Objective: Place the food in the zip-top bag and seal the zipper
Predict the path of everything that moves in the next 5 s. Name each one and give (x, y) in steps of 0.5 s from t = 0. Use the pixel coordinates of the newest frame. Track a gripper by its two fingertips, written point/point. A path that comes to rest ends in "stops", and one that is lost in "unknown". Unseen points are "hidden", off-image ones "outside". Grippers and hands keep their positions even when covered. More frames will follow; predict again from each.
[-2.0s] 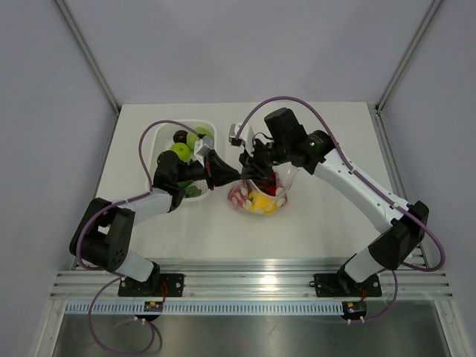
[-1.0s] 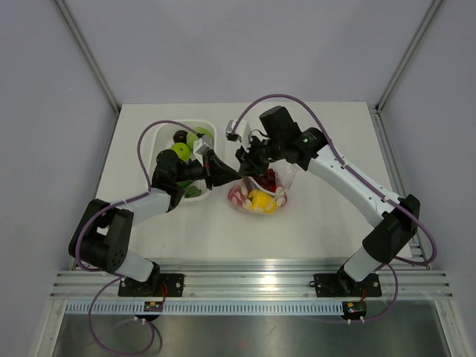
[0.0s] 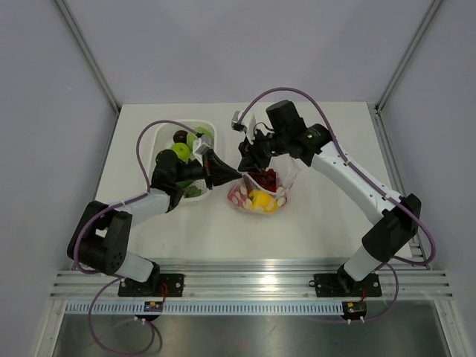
robot's left gripper: (242, 174)/(242, 174) (242, 174)/(242, 174) (242, 174)/(242, 174) (242, 174)/(242, 174) (242, 173)/(242, 173) (244, 173)/(244, 173) (241, 169)/(241, 169) (233, 161)/(233, 161) (236, 155)/(240, 170) (253, 163)/(255, 177) (257, 171)/(257, 171)
robot's right gripper: (239, 169)/(242, 161) (240, 167)/(242, 158) (239, 171)/(241, 162) (240, 172)/(241, 167) (240, 169)/(240, 169) (244, 170)/(245, 170) (251, 169)/(251, 169) (261, 170)/(262, 170) stops

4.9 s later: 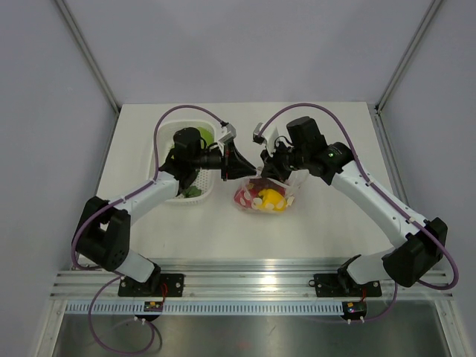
clear zip-top bag with red polka-dot print: (268, 190) (268, 190) (266, 193) (278, 193) (277, 194) (277, 196) (277, 196) (277, 196) (276, 195) (270, 194) (262, 188)
yellow bell pepper: (271, 199) (271, 199) (261, 204) (266, 200) (267, 203) (266, 204) (266, 205) (267, 205) (268, 204) (264, 204) (256, 196)
dark red grape bunch: (267, 185) (267, 185) (267, 186) (282, 184) (282, 187) (280, 188) (280, 188) (280, 188) (279, 188) (272, 186) (265, 182)
robot's left gripper: (256, 170)/(257, 172) (254, 170)/(254, 170) (240, 162)/(240, 162) (232, 153)/(235, 158) (240, 152)/(243, 172) (254, 163)/(253, 177) (257, 166)/(256, 176) (261, 171)/(261, 171) (258, 170)/(258, 170) (248, 163)/(248, 163) (237, 155)/(237, 155)
robot's right gripper: (263, 173)/(263, 172) (262, 172)/(263, 172) (260, 165)/(260, 164) (269, 166)/(269, 166) (266, 170)/(267, 170) (264, 171)/(264, 171) (264, 171)/(264, 171) (264, 171)/(264, 171) (267, 172)/(267, 171) (274, 175)/(274, 174) (288, 181)/(288, 181)

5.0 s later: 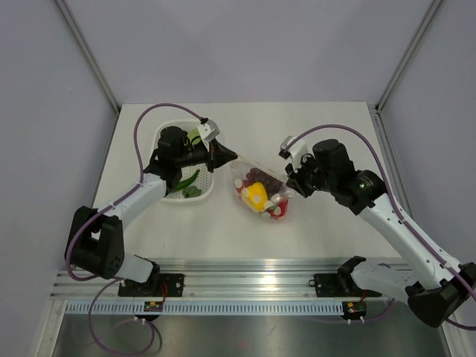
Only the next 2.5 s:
clear zip-top bag with red polka-dot print: (261, 187) (258, 183) (265, 163) (296, 156) (290, 171) (290, 171)
yellow bell pepper: (255, 196) (253, 191) (264, 170) (298, 168) (289, 180) (289, 181)
dark red grape bunch: (264, 181) (262, 177) (268, 154) (297, 147) (292, 163) (292, 164)
robot's left gripper: (236, 155)/(236, 155) (233, 152)/(233, 152) (244, 121)/(244, 121) (237, 126)/(246, 140) (216, 134)/(235, 148) (189, 166)/(212, 171)
robot's right gripper: (289, 182)/(289, 181) (298, 188)/(298, 187) (309, 137)/(310, 137) (311, 157)/(325, 151) (320, 154)/(350, 155) (333, 173)/(360, 185)

